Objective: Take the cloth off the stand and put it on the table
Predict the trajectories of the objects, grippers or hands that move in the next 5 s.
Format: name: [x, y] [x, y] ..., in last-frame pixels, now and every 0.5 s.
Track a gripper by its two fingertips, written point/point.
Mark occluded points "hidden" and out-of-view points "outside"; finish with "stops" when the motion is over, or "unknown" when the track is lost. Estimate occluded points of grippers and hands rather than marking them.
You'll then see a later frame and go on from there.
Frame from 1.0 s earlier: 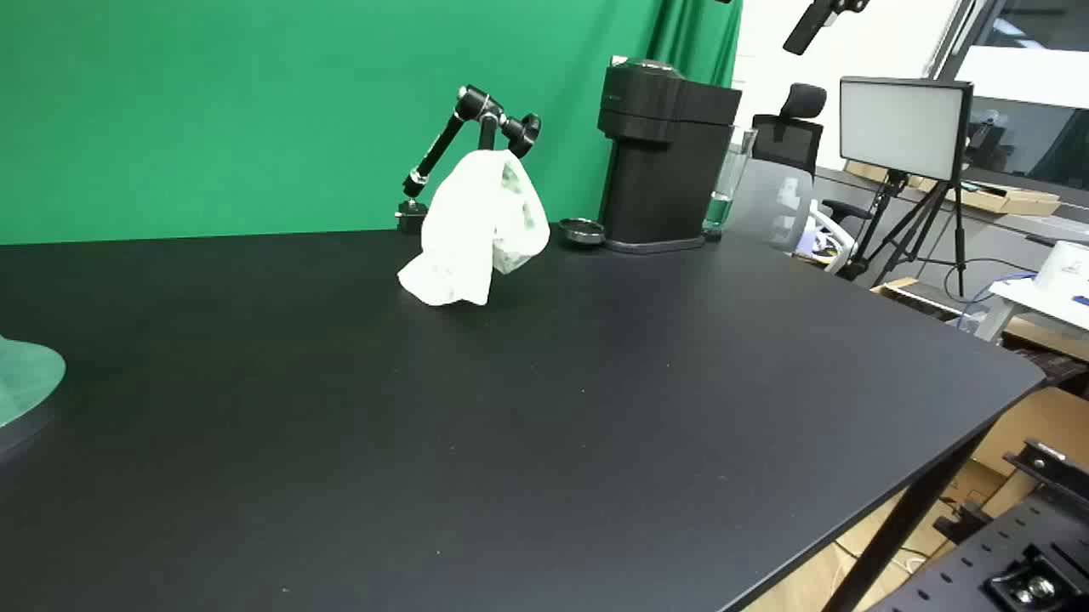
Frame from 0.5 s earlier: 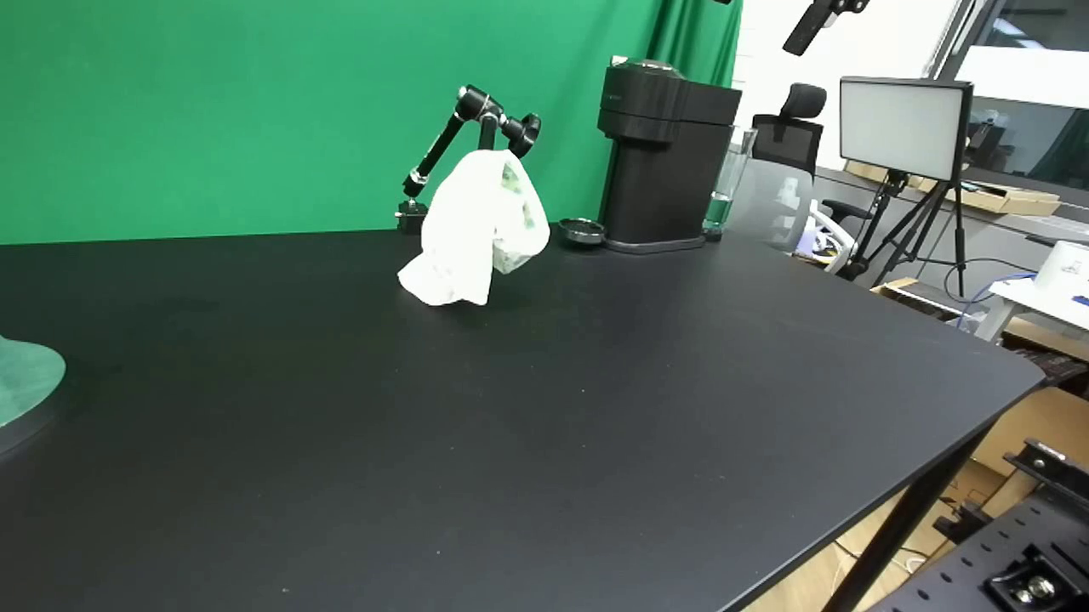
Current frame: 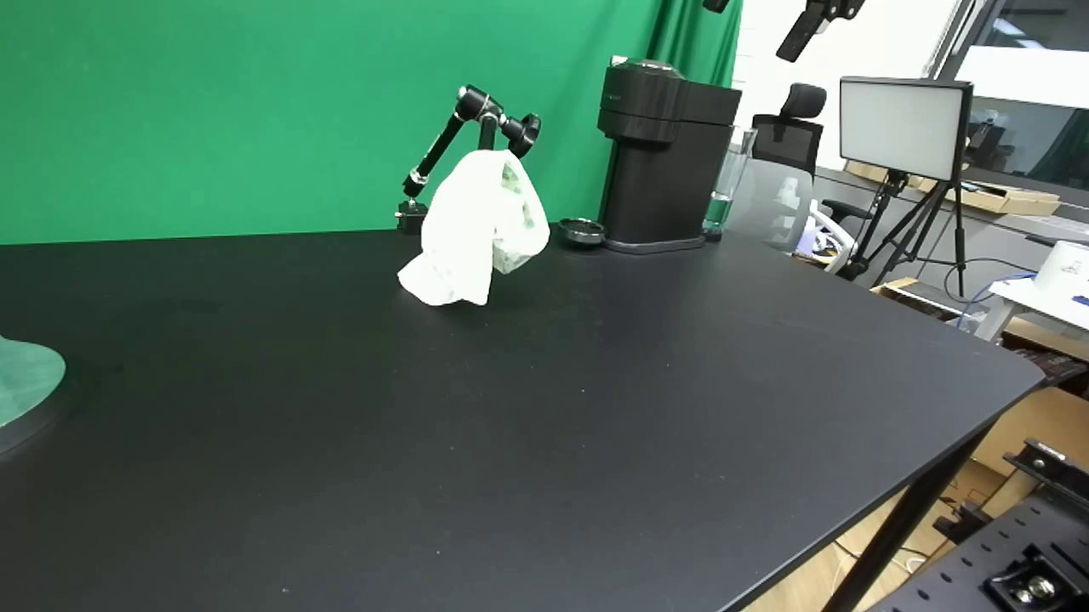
white patterned cloth: [475, 228] [475, 228] [475, 228] [475, 228] [475, 228] [476, 229] [474, 232] [469, 238] [441, 285] [421, 332] [404, 378]
black robot gripper: [713, 9]/[784, 58] [626, 54]/[698, 89] [564, 108]/[637, 108] [523, 143]/[587, 141] [512, 159]/[554, 161] [513, 169]/[529, 170] [493, 184]/[499, 185] [461, 208]/[467, 206] [414, 287]/[421, 281] [394, 304]/[413, 286] [384, 299]/[419, 266]

